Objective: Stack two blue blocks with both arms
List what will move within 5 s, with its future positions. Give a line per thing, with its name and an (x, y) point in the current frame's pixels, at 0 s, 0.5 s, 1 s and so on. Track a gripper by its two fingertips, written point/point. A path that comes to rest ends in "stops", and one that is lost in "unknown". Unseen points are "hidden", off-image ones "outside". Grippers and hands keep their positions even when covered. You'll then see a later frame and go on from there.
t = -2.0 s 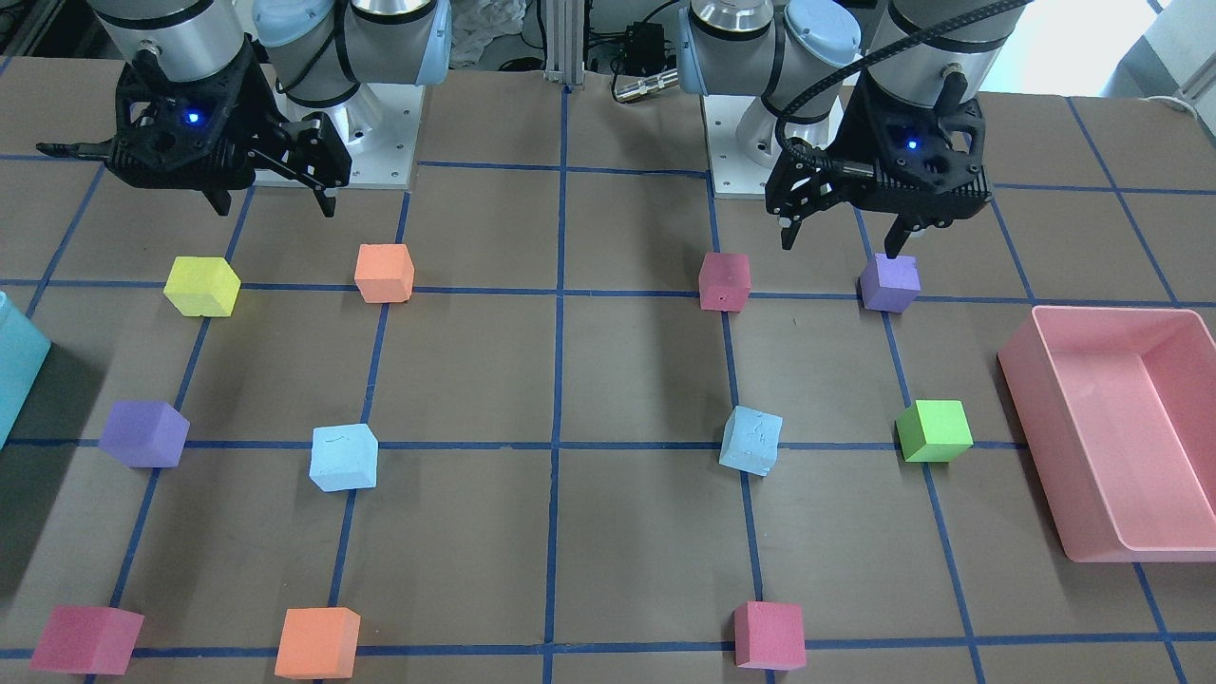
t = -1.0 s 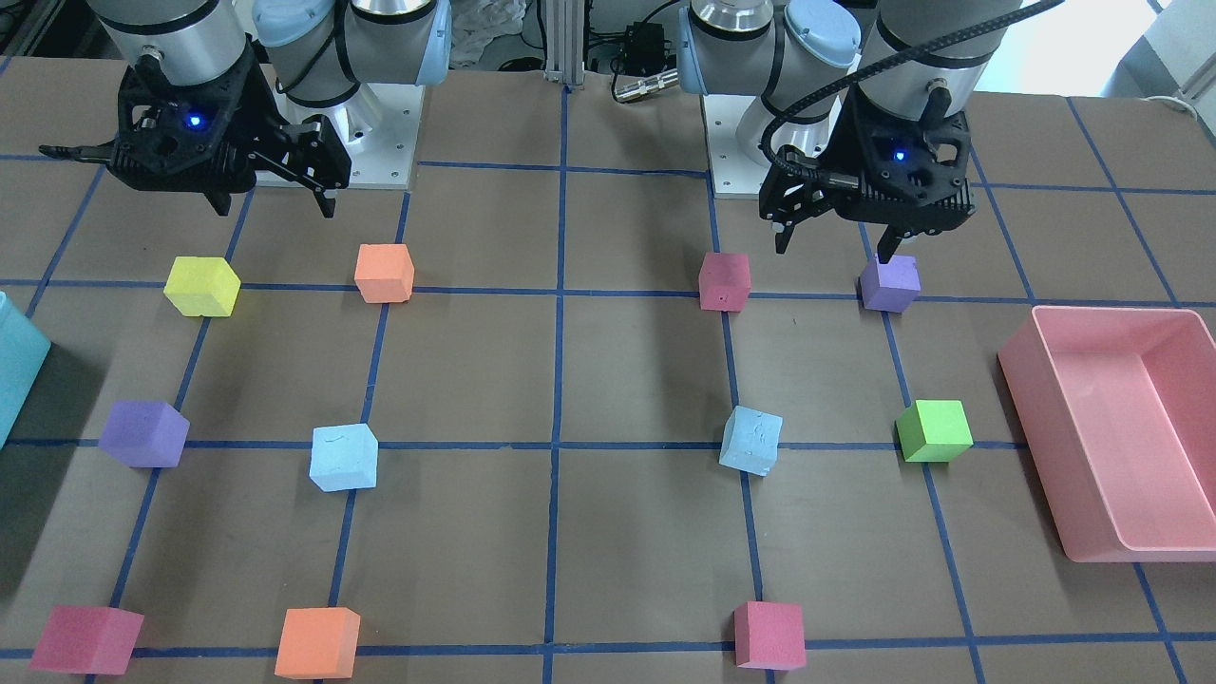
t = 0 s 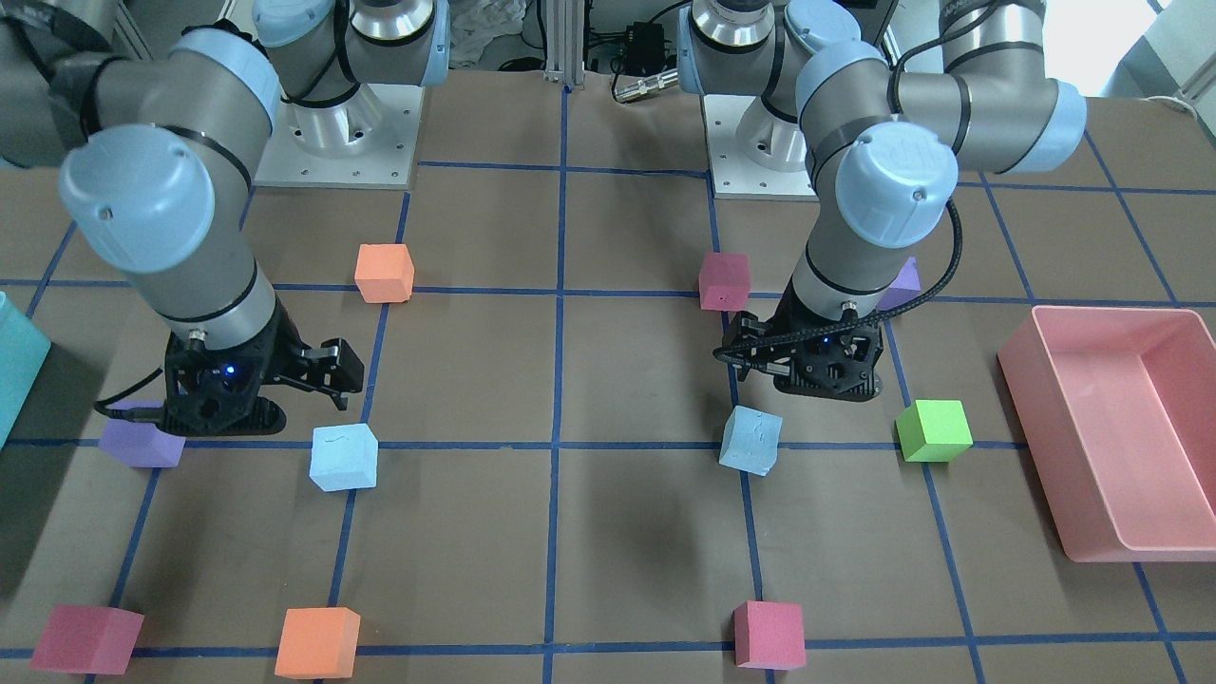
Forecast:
light blue block: (344, 456) (344, 456) (344, 456) (344, 456) (398, 490) (456, 526) (509, 556) (532, 551) (541, 548) stops
light blue block: (751, 439) (751, 439) (750, 441) (749, 443) (749, 444) (750, 445) (751, 449) (758, 470) (763, 480) (751, 484) (738, 488)
robot's left gripper: (820, 383)/(744, 375) (801, 423)/(730, 409) (788, 443)/(721, 429) (783, 447)/(718, 433) (773, 449)/(722, 438) (767, 450)/(728, 442) (770, 451)/(730, 443) (780, 471)/(737, 462) (790, 482)/(743, 472) (783, 492)/(734, 481) (775, 496)/(725, 486)
robot's right gripper: (341, 401)/(252, 403) (357, 467)/(275, 477) (373, 458)/(297, 466) (371, 453)/(311, 460) (355, 480)/(307, 483) (451, 532)/(404, 530) (533, 551)/(490, 549) (552, 546)/(509, 545) (561, 543)/(519, 542) (563, 544)/(521, 543) (575, 543)/(509, 542)

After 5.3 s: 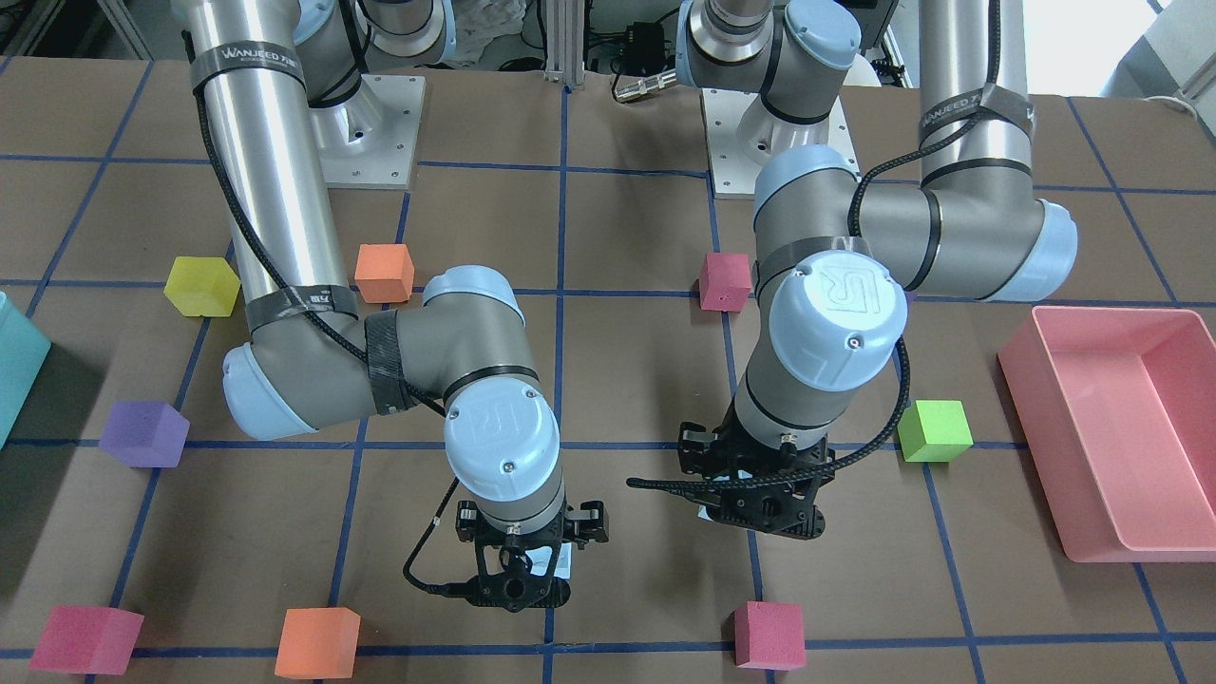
light blue block: (730, 490) (664, 508) (599, 526) (546, 539) stops
robot's left gripper: (760, 496)/(710, 486) (729, 504)/(678, 496) (674, 511)/(625, 507) (595, 530)/(546, 527) (570, 530)/(521, 528) (567, 530)/(519, 528) (568, 531)/(521, 530) (568, 535)/(520, 534) (568, 537)/(520, 536) (581, 534)/(507, 535) (618, 510)/(534, 511)
robot's right gripper: (577, 541)/(500, 540) (495, 514)/(410, 512) (384, 402)/(293, 399) (328, 298)/(234, 287) (330, 269)/(236, 257) (352, 262)/(261, 254) (351, 258)/(260, 250) stops

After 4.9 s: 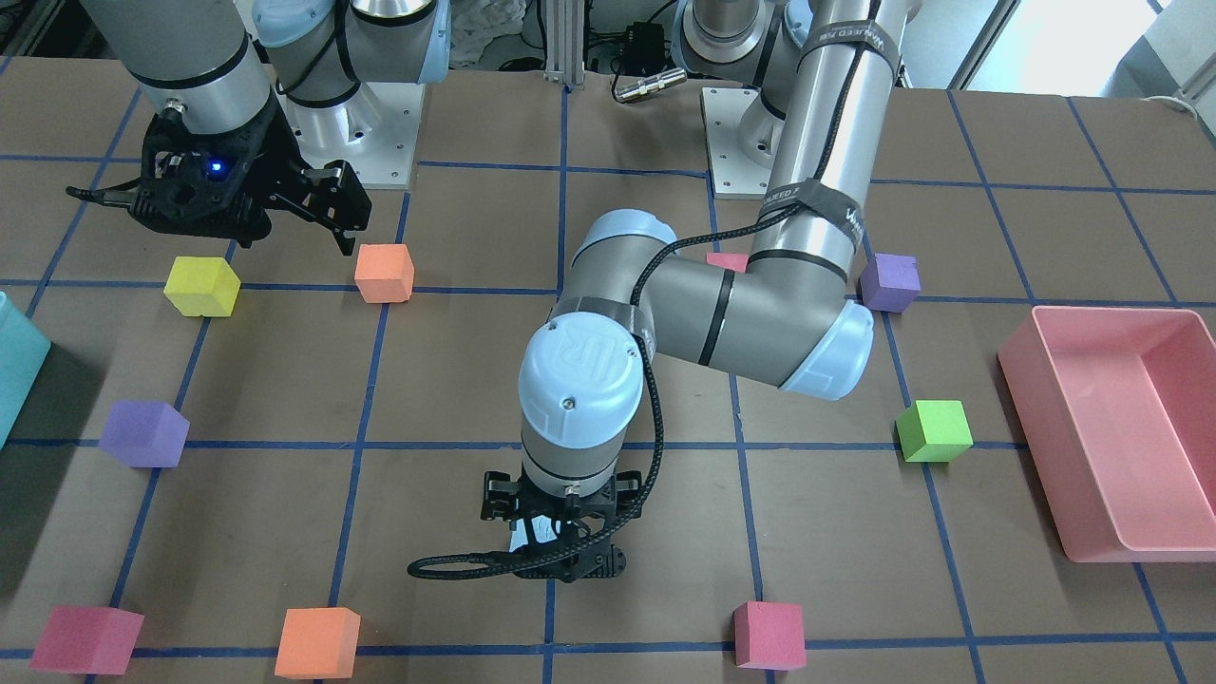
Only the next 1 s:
robot's left gripper: (600, 523)/(517, 524) (716, 439)/(626, 431) (806, 317)/(715, 299)

